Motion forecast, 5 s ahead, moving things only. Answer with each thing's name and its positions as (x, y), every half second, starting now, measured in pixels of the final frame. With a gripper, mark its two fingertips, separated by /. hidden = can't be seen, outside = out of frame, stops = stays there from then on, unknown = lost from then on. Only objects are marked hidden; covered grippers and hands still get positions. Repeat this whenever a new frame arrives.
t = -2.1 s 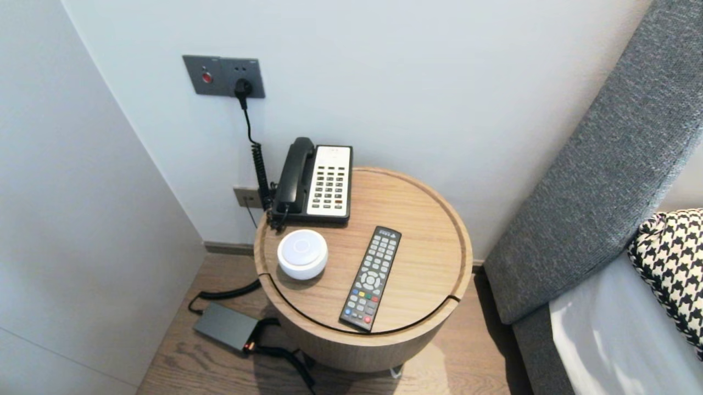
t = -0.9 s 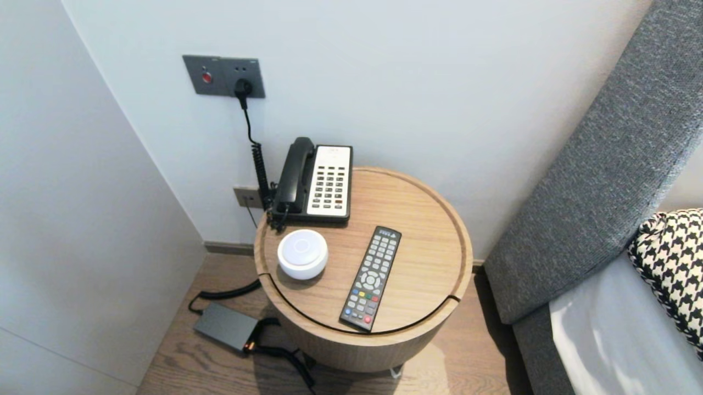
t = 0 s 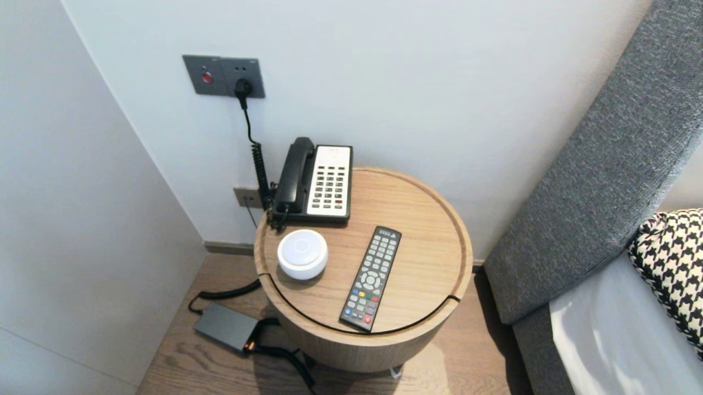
curved wooden drawer: (357, 332) (357, 332) (357, 332) (357, 332) (357, 332) (357, 332) (357, 334) (356, 338) (352, 351) (349, 364) (347, 372)
robot's right gripper: outside (639, 177)/(641, 177) (494, 233)/(496, 232) (449, 294)/(451, 294) (435, 314)/(436, 314) (433, 318)/(435, 317) (427, 312)/(428, 311) (430, 324)/(432, 324) (445, 340)/(447, 339) (454, 370)/(456, 369) outside

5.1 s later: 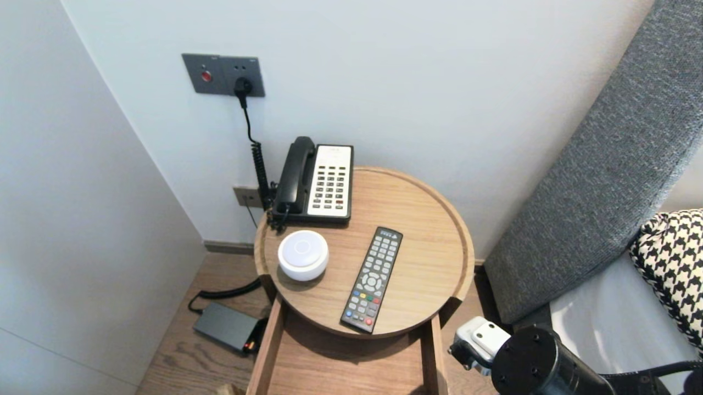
robot's right gripper: outside outside (468, 369)/(469, 368) (465, 249)/(467, 249) (457, 224)/(459, 224) (403, 237)/(405, 237) (364, 256)/(402, 259) (353, 273)/(409, 272) stops

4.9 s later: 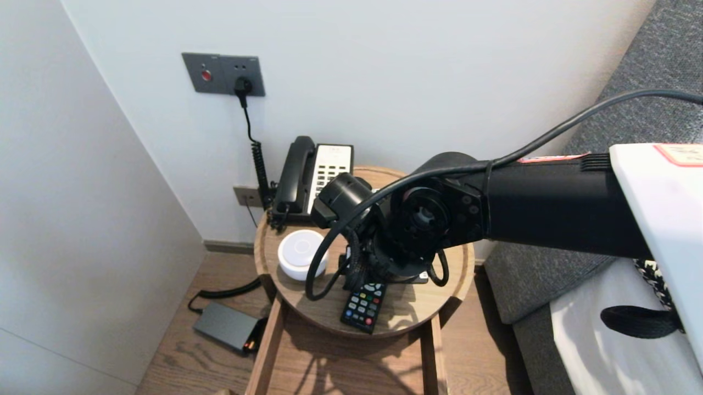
black remote control: (371, 279) (371, 279) (381, 273) (392, 265) (404, 258) (398, 274) (383, 313) hidden hidden hidden hidden
robot's right gripper: (349, 269)/(410, 269) (352, 271)/(407, 271) (363, 274)/(393, 273) (370, 259)/(402, 260) (384, 246)/(419, 247) (377, 263)/(414, 258) (359, 302)/(395, 288) (327, 352)/(363, 326) outside/(346, 389) outside outside

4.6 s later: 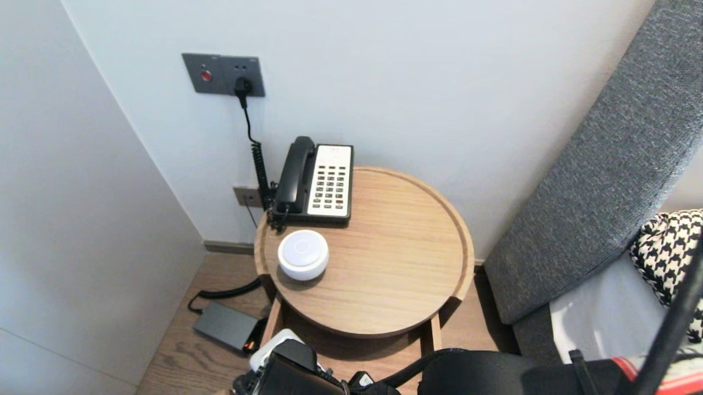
robot's right gripper: outside outside/(329, 392) outside/(339, 366) (321, 380)/(348, 354) (326, 388)/(354, 360) outside/(344, 377) outside/(343, 380) (329, 378)/(356, 359) (354, 365)/(382, 353) (371, 357)/(399, 349) (380, 354)/(408, 347)

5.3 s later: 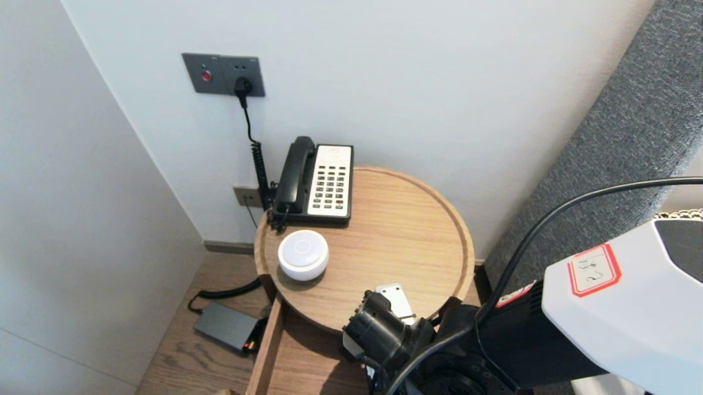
robot's right gripper: (380, 354)/(408, 348) (371, 353)/(414, 343) (371, 354)/(428, 339) (409, 351)/(454, 335) (410, 260)/(412, 260) (358, 222)/(360, 222) (292, 215)/(319, 203) (260, 237)/(305, 212) (258, 253)/(308, 223) (263, 262)/(314, 229) (263, 258)/(315, 225)

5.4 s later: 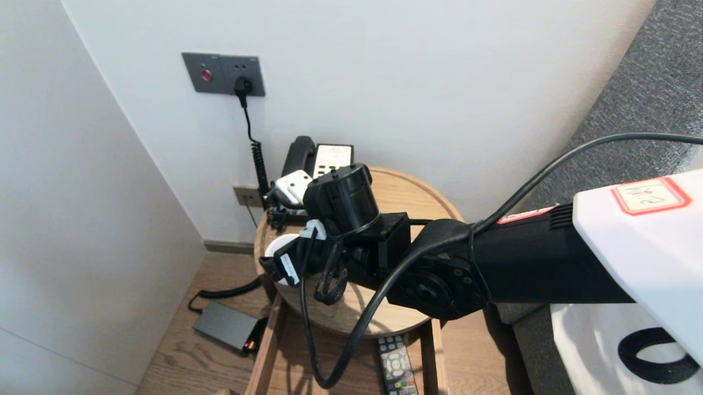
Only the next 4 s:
round white speaker: (290, 259) (294, 256) (299, 252) (299, 252) (299, 252) (299, 252) (299, 252) (302, 255) (320, 266)
robot's right gripper: (260, 256)/(313, 222) (264, 260)/(316, 225) (265, 263)/(316, 228) (264, 260)/(316, 225) (267, 263)/(317, 228) (268, 267)/(317, 232) (273, 264)/(315, 234) (281, 262)/(318, 236) (295, 269)/(334, 242)

